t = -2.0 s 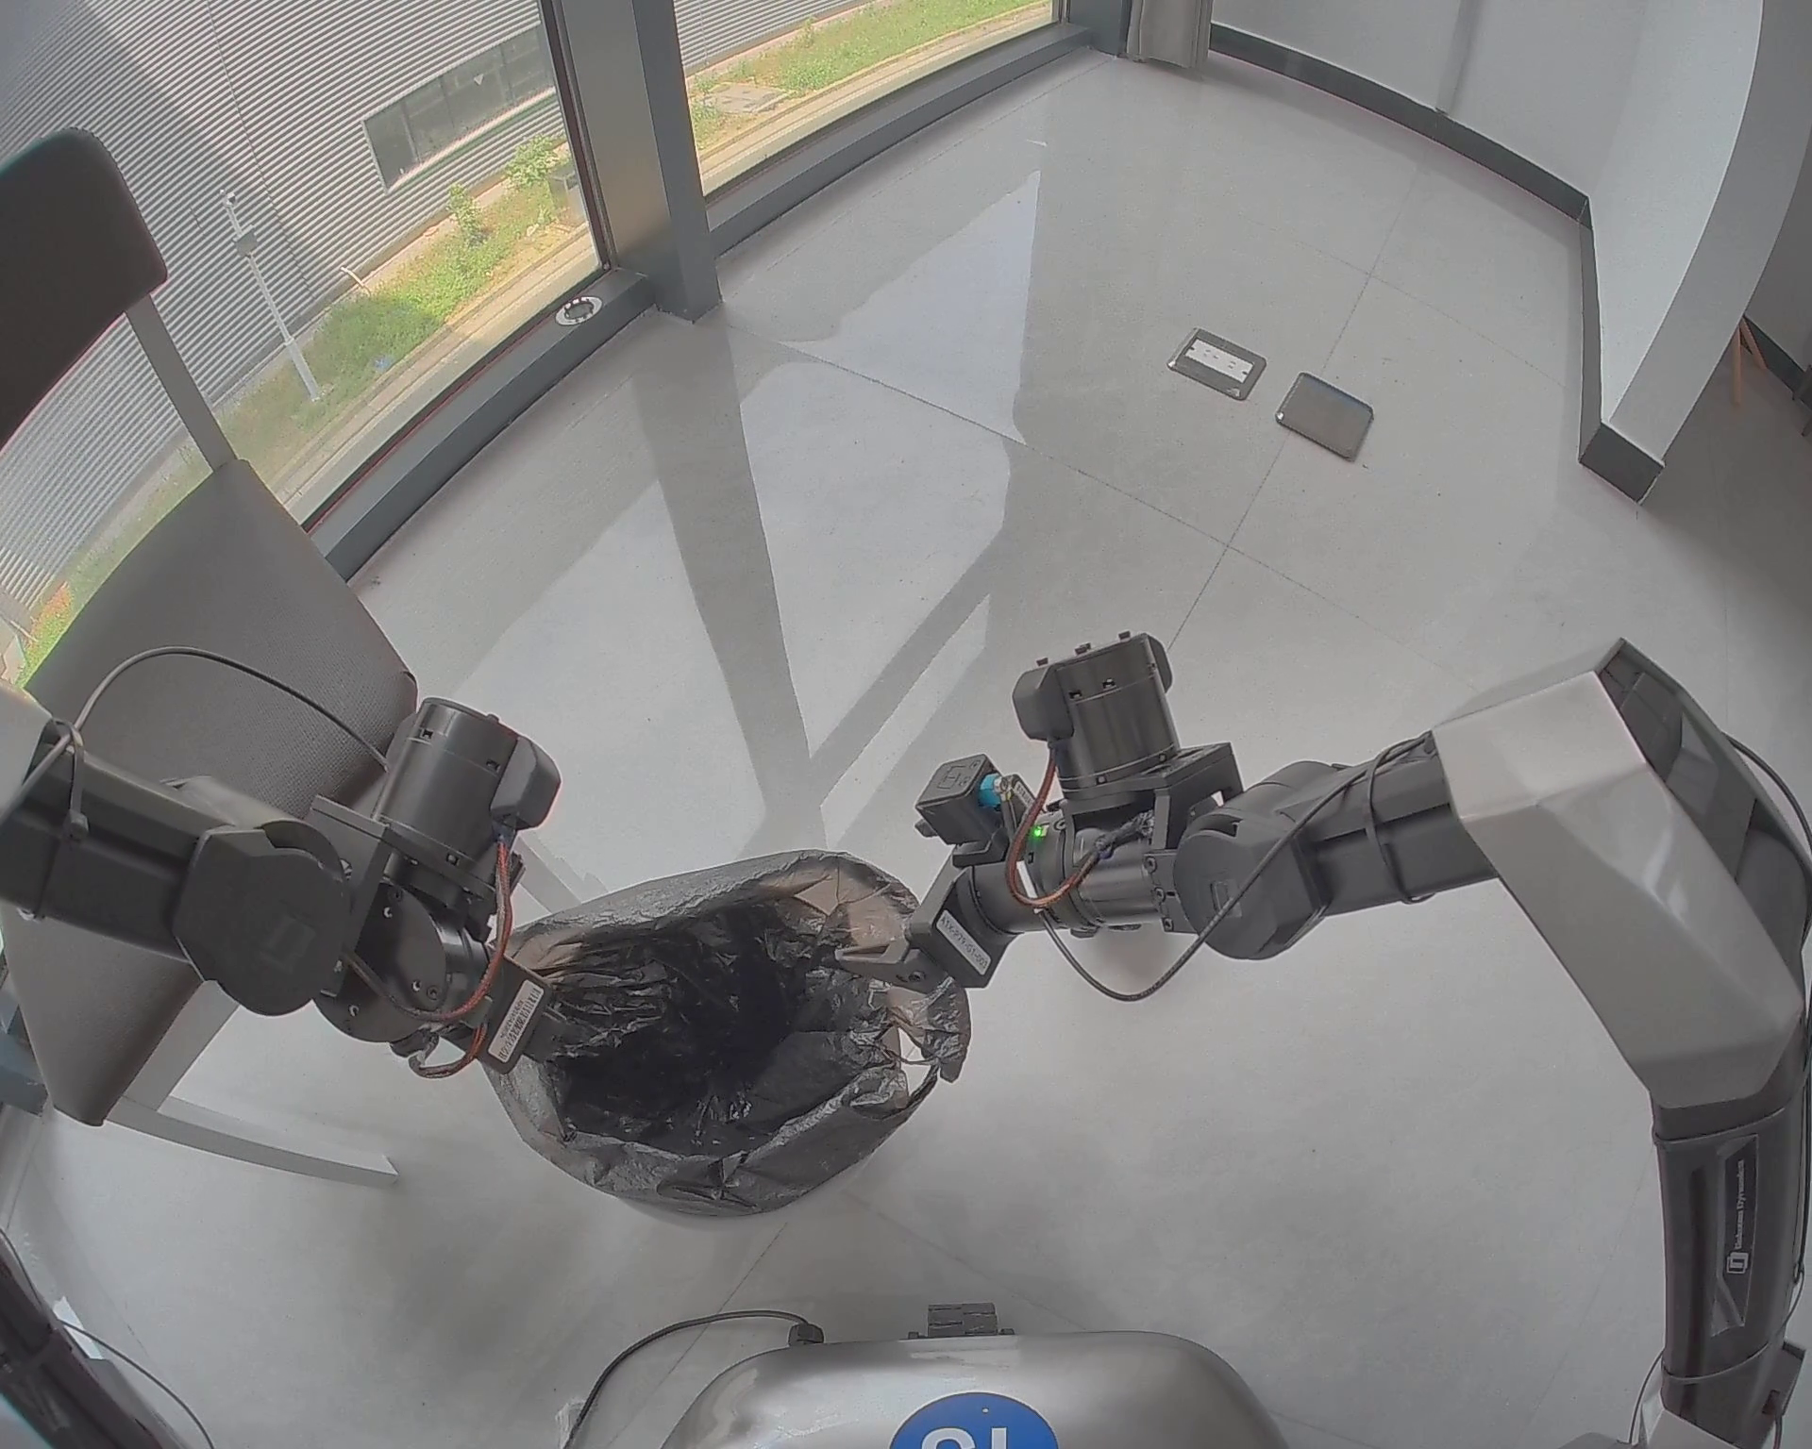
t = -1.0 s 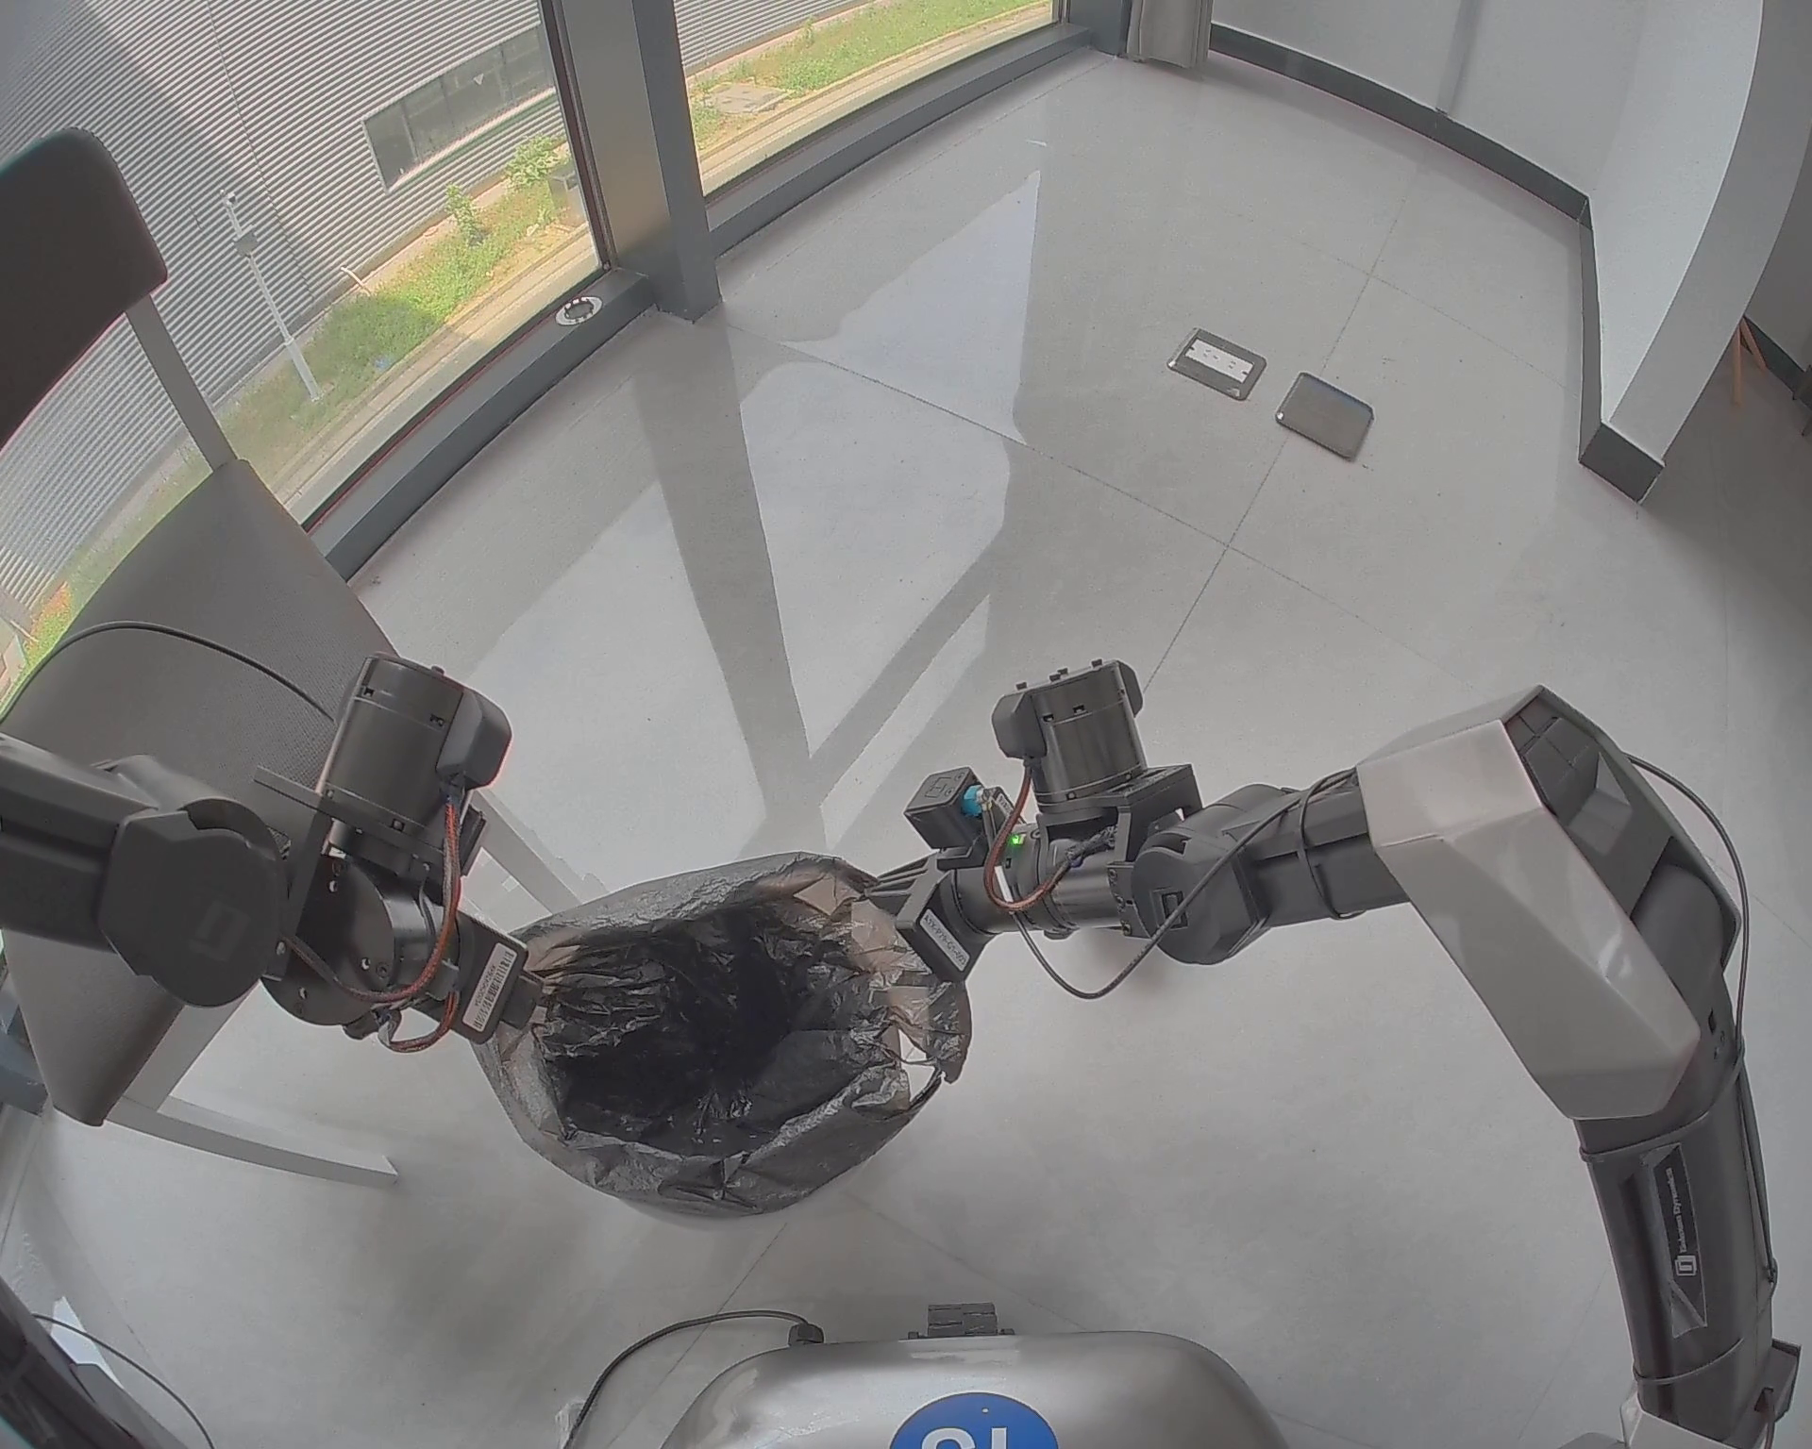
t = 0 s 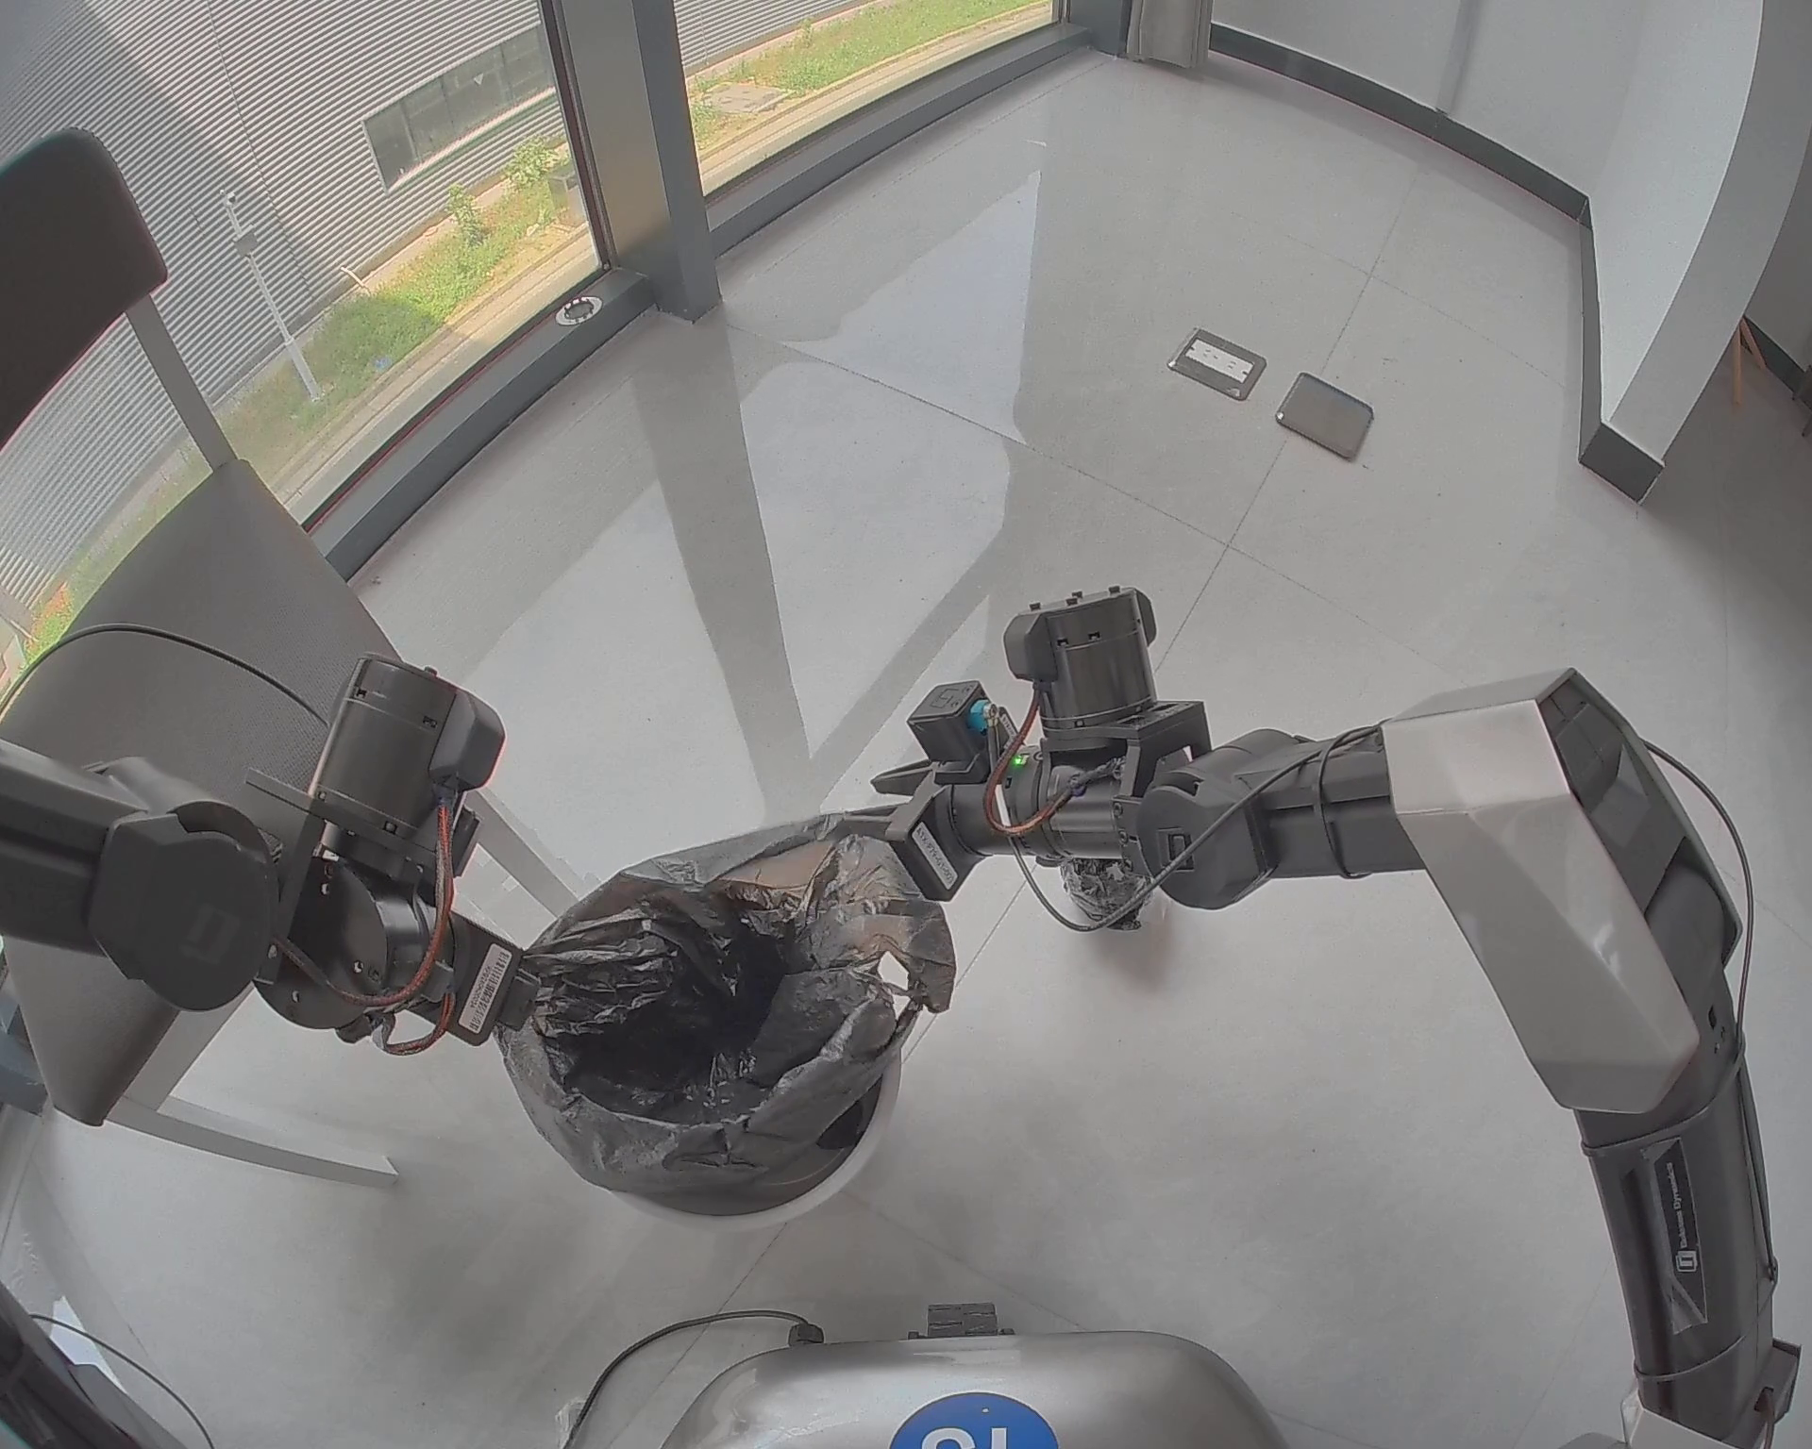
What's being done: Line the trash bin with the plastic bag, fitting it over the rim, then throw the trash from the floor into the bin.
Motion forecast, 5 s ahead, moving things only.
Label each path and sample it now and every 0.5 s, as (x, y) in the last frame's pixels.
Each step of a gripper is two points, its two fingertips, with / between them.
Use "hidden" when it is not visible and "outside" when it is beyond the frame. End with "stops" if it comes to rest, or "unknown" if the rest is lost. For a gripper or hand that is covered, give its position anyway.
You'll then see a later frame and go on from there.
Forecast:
black plastic bin liner: (730, 1013) (738, 1031) (742, 1042) stops
robot's left gripper: (374, 897)/(520, 983) (398, 922)/(543, 1015) (581, 1060)/(725, 1172) (676, 1101)/(807, 1211) (760, 1154)/(803, 1191) (789, 1166)/(794, 1171) (779, 1077)/(788, 1084) (691, 981)/(832, 1082) (688, 935)/(837, 1035) (683, 924)/(835, 1023) (673, 917)/(829, 1009)
robot's right gripper: (851, 815)/(876, 786) (832, 909)/(915, 803) (872, 939)/(957, 825) (913, 905)/(999, 794) (929, 883)/(1016, 775) (933, 873)/(1020, 766) (966, 863)/(1053, 761) (1092, 851)/(1173, 761) (1115, 835)/(1191, 756) (1088, 842)/(1160, 768) (1074, 893)/(1128, 837)

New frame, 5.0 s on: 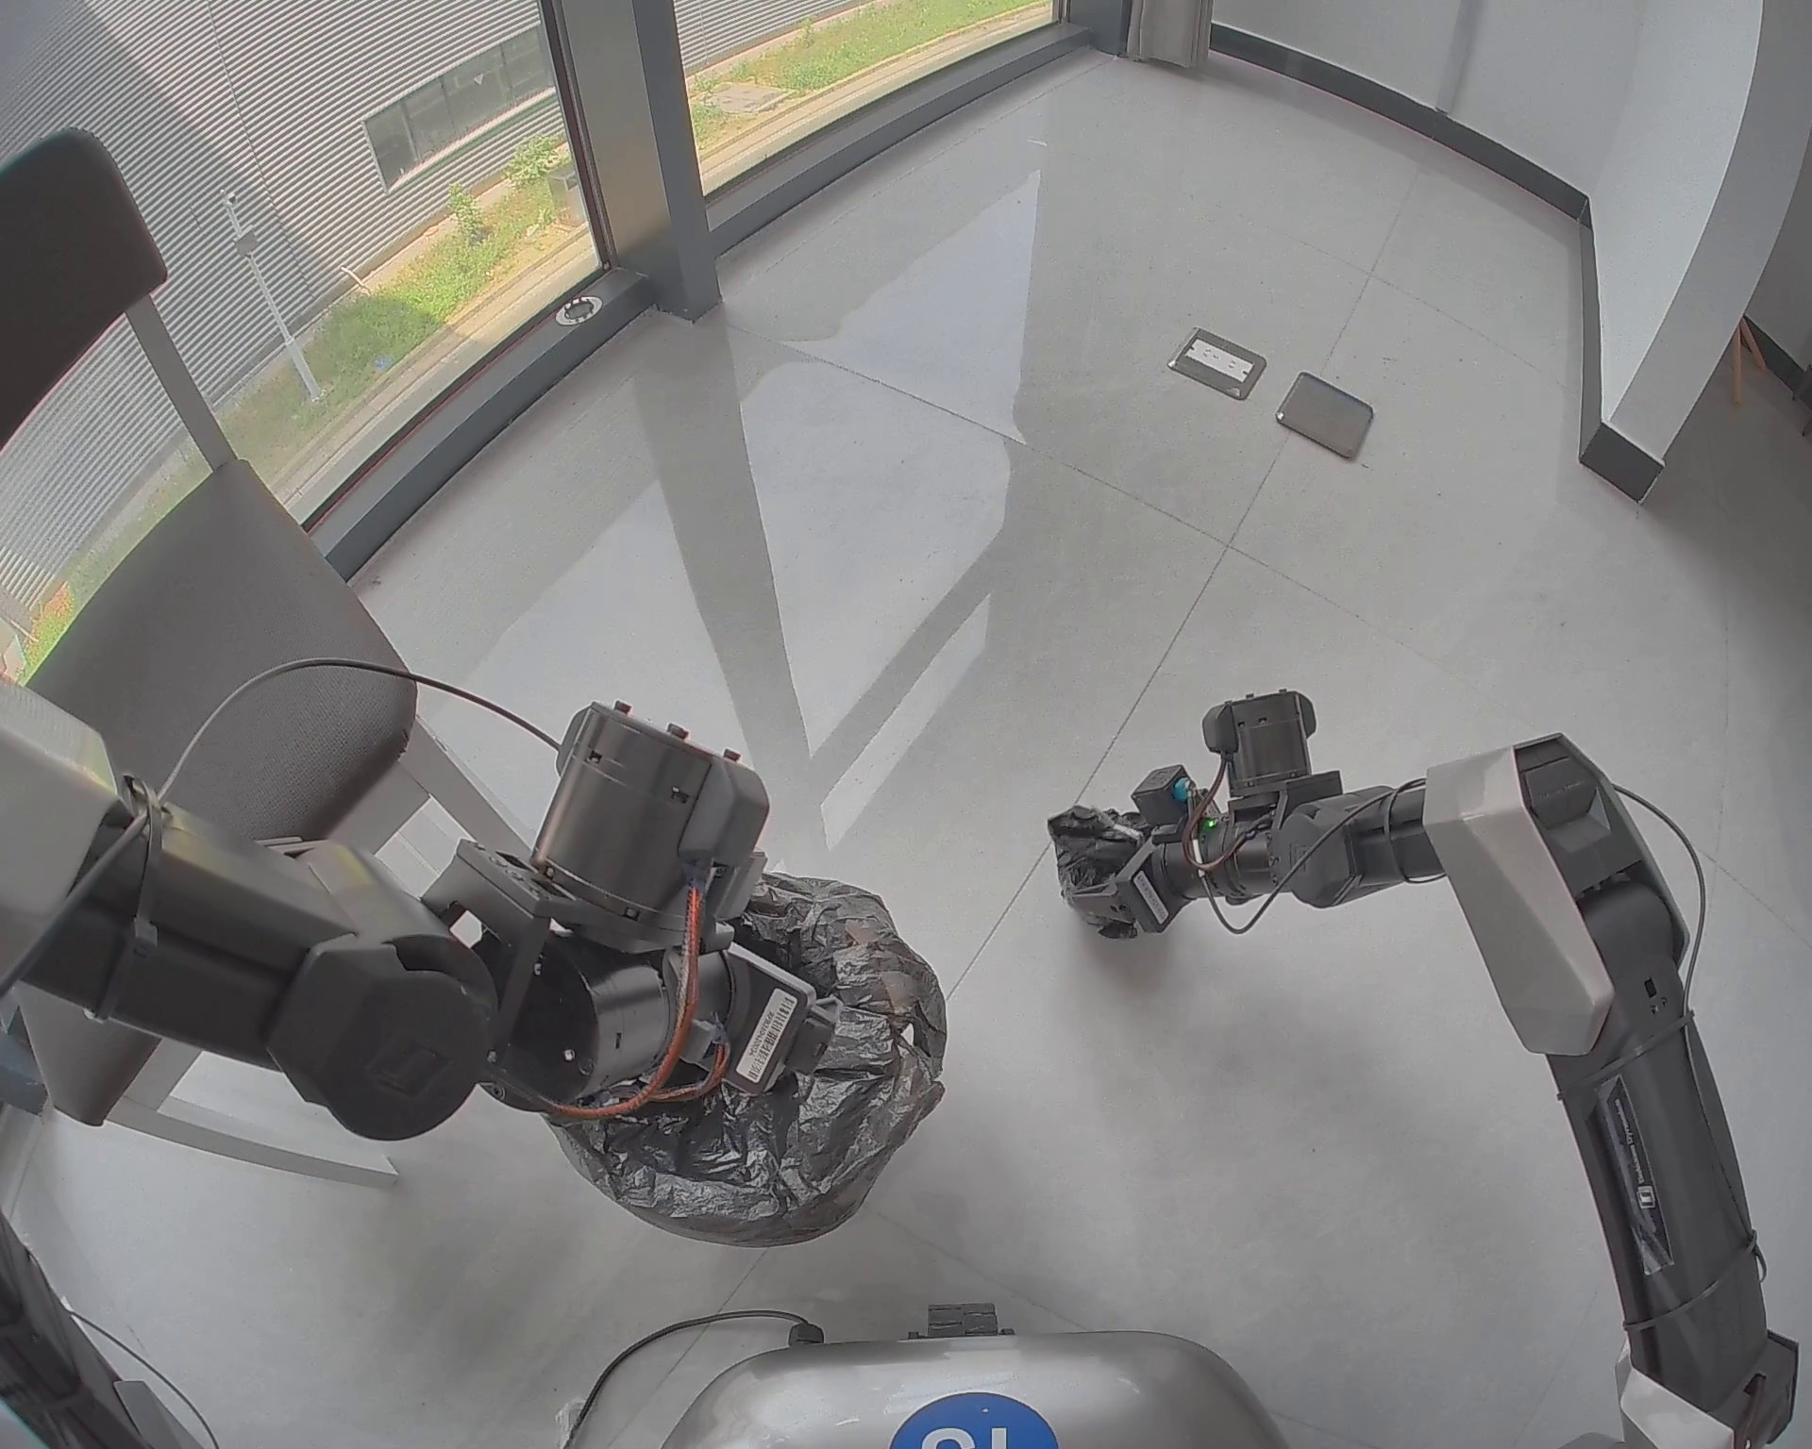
crumpled black and white trash bundle: (1107, 872) (1098, 803) (1072, 722) (894, 772) (737, 916) (708, 1019) (708, 1081) (750, 1064) stops
robot's left gripper: (673, 917)/(829, 1009) (667, 916)/(822, 1012) (604, 912)/(747, 1014) (512, 844)/(651, 953) (385, 727)/(531, 817) (369, 706)/(517, 792) (372, 706)/(520, 792) (419, 710)/(567, 798) (472, 752)/(633, 803) (522, 734)/(702, 732) (194, 680)/(358, 664)
robot's right gripper: (1074, 893)/(1128, 837) (1109, 854)/(1112, 851) (1120, 685)/(1124, 681) (923, 731)/(927, 724) (749, 870)/(753, 863) (719, 995)/(722, 987) (706, 1072)/(748, 974) (737, 1054)/(810, 909) (953, 903)/(1059, 792) (1320, 763)/(1445, 708) (1631, 839)/(1743, 797)

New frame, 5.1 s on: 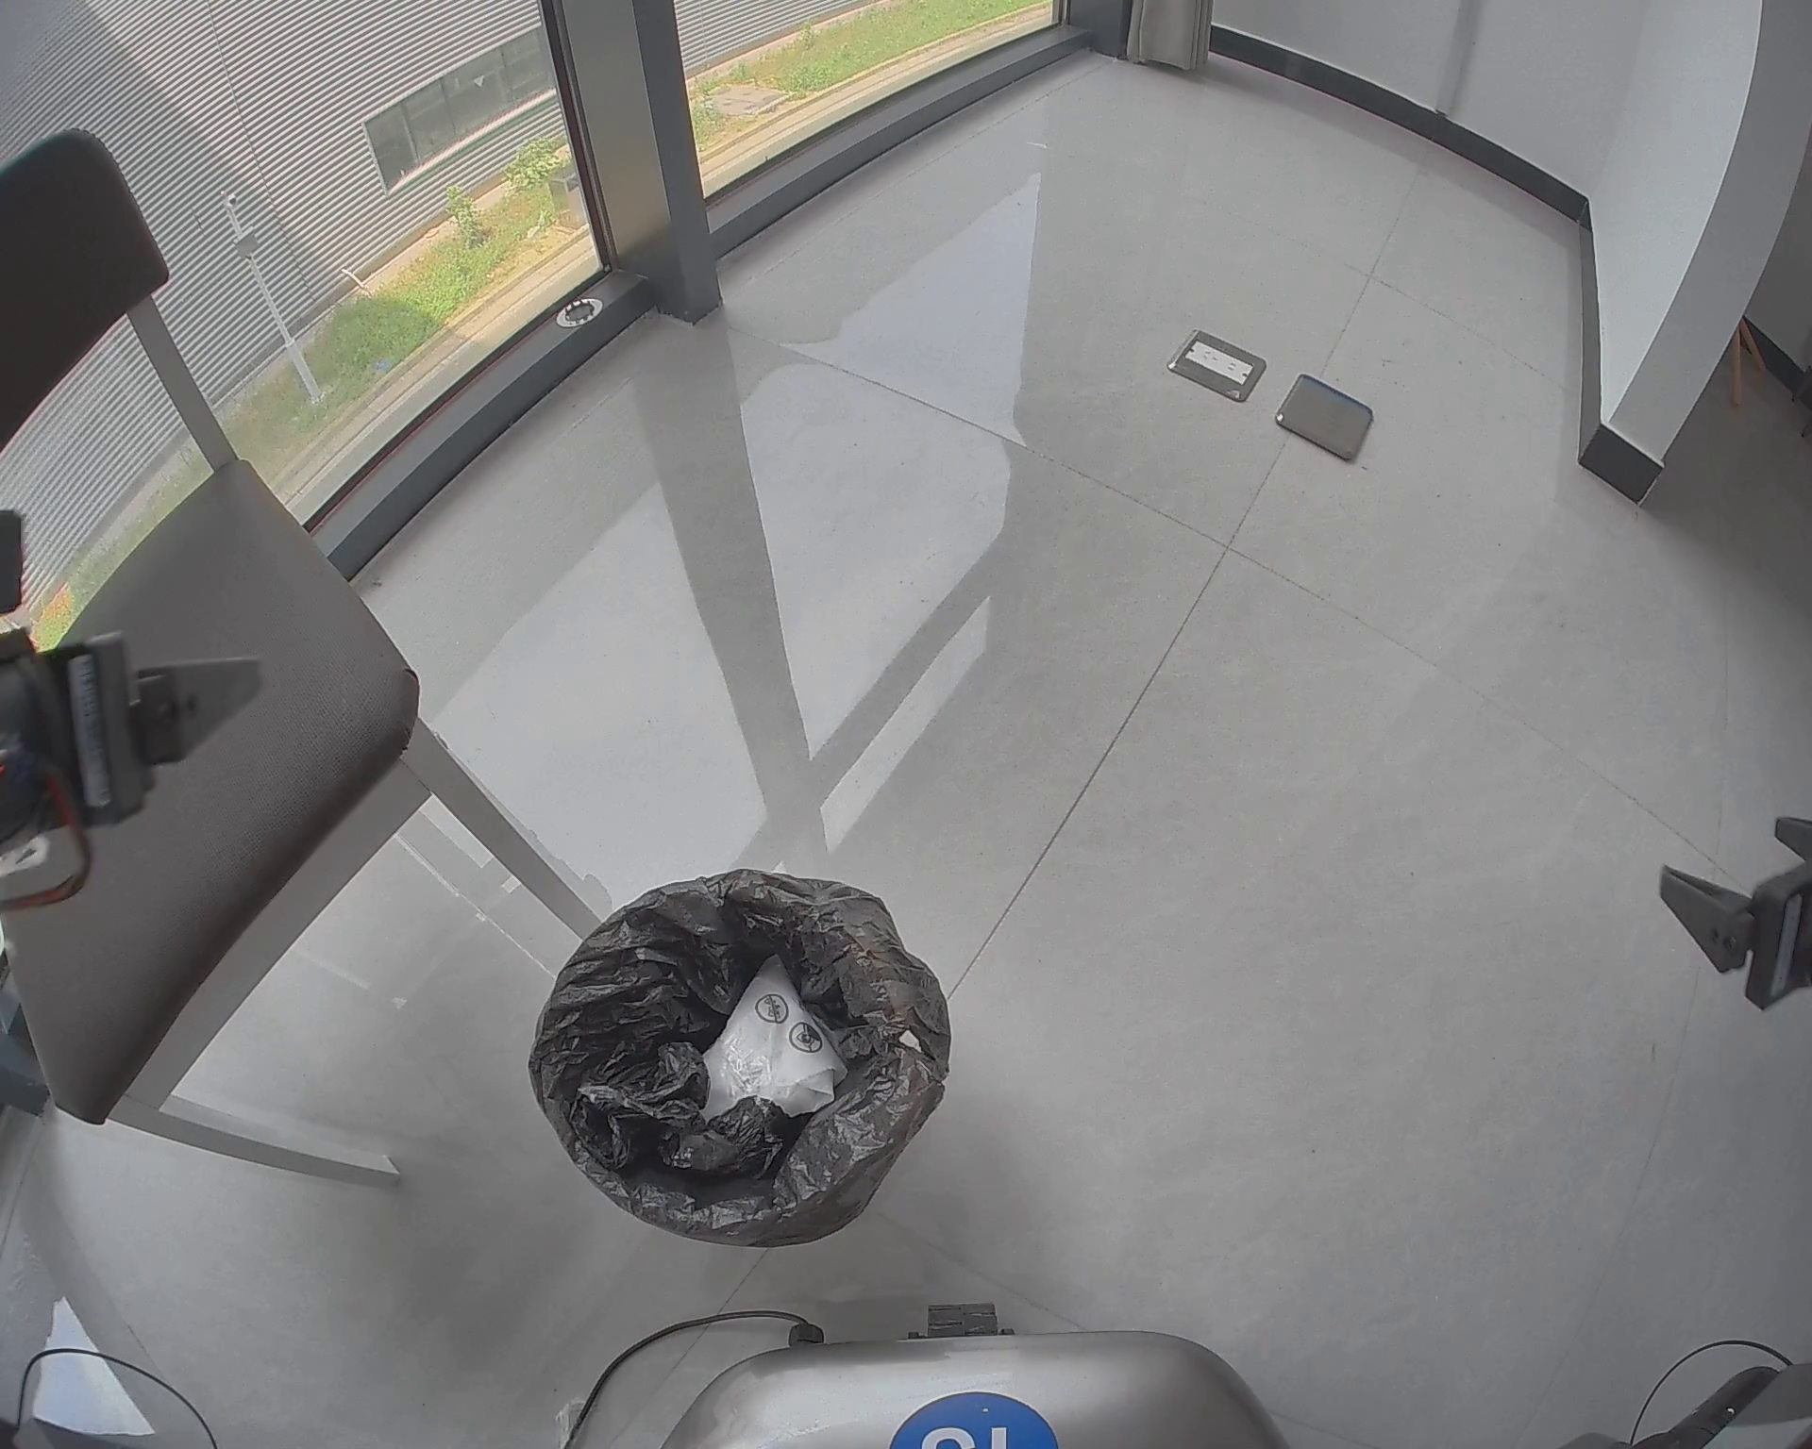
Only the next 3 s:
robot's left gripper: (99, 702)/(250, 685) outside outside/(31, 1197) (98, 1203)/(227, 1282) (131, 1222)/(266, 1310) (131, 1222)/(267, 1310) (103, 1216)/(236, 1292)
robot's right gripper: (1670, 871)/(1779, 828) (1768, 1056)/outside (1771, 1151)/outside (1760, 1162)/outside (1749, 1173)/outside (1701, 1227)/(1791, 1149) (1680, 1252)/(1779, 1154)

